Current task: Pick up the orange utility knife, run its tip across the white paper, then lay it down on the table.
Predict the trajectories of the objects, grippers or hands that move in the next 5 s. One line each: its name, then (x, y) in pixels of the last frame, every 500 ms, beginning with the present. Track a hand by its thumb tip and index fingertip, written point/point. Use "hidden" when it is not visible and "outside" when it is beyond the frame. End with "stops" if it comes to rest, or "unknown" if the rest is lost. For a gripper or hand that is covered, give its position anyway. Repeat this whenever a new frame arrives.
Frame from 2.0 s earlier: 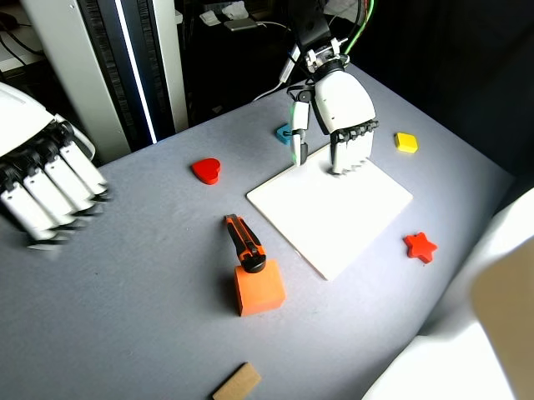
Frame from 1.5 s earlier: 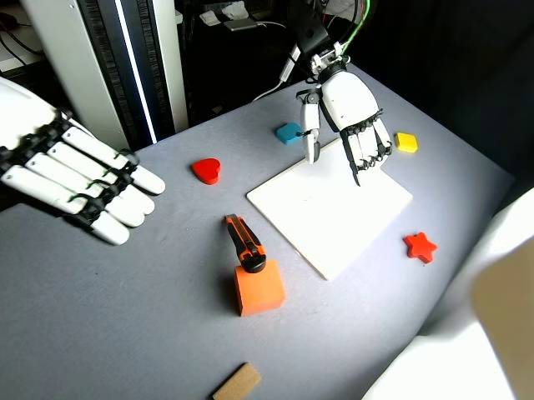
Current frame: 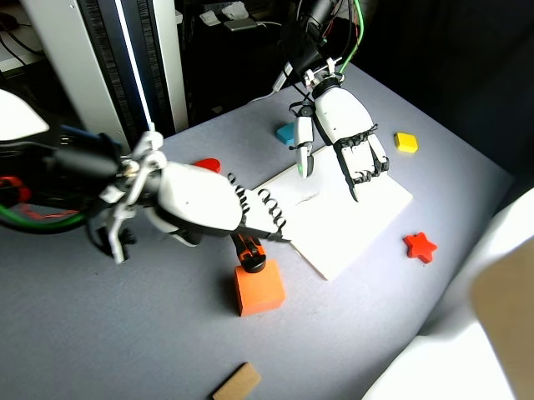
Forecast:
orange and black utility knife: (245, 243) (245, 243) (245, 243) (245, 243) (245, 244) hidden hidden hidden hidden (335, 209) (337, 206)
orange cube: (259, 288) (259, 288) (259, 288) (259, 288) (259, 288) (239, 295) stops
left robot hand: (209, 236)/(279, 209) (222, 243)/(284, 219) (230, 250)/(289, 229) (231, 252)/(287, 233) (233, 253)/(276, 237) (236, 264)/(257, 241) (242, 259)/(261, 234) (279, 254)/(294, 228) (327, 240)/(329, 220) (364, 225)/(355, 212) (366, 217)/(358, 205)
right robot hand: (305, 177)/(357, 201) (305, 176)/(357, 200) (311, 175)/(363, 196) (320, 174)/(373, 191) (320, 174)/(372, 192) (319, 174)/(371, 192) (322, 176)/(373, 193) (350, 180)/(402, 196) (378, 179)/(431, 190) (400, 177)/(453, 184) (402, 177)/(456, 183)

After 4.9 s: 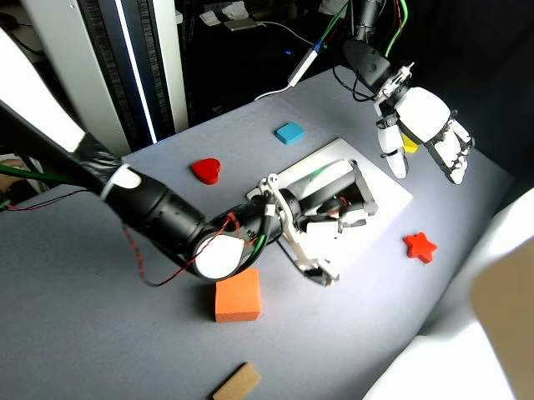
orange and black utility knife: (335, 207) (345, 200) (348, 193) (337, 198) (324, 208) (310, 205) (310, 176) (274, 188) (239, 200) hidden hidden
left robot hand: (365, 219)/(357, 206) (374, 209)/(365, 198) (377, 203)/(369, 191) (364, 208)/(357, 195) (350, 217)/(343, 205) (340, 217)/(331, 202) (341, 192)/(336, 174) (282, 211)/(288, 185) (217, 229)/(231, 200) (198, 241)/(220, 221) (202, 234)/(244, 221)
right robot hand: (402, 177)/(456, 183) (402, 177)/(455, 184) (401, 178)/(454, 184) (400, 178)/(453, 185) (400, 177)/(453, 184) (399, 179)/(451, 186) (369, 186)/(419, 205) (328, 194)/(376, 220) (317, 194)/(366, 216) stops

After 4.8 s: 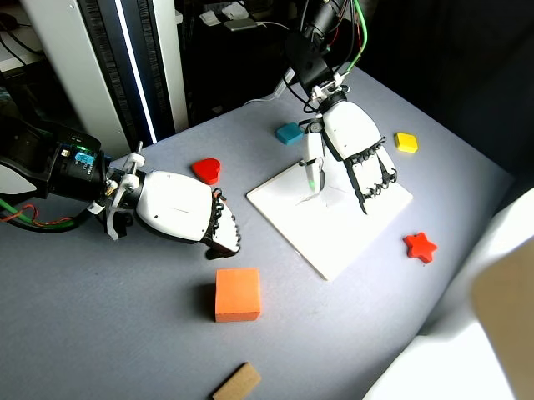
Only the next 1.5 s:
left robot hand: (204, 236)/(232, 227) (199, 231)/(262, 212) (158, 225)/(208, 204) (117, 219)/(154, 195)
right robot hand: (317, 193)/(366, 214) (317, 193)/(365, 213) (306, 187)/(340, 200) (295, 182)/(316, 188)

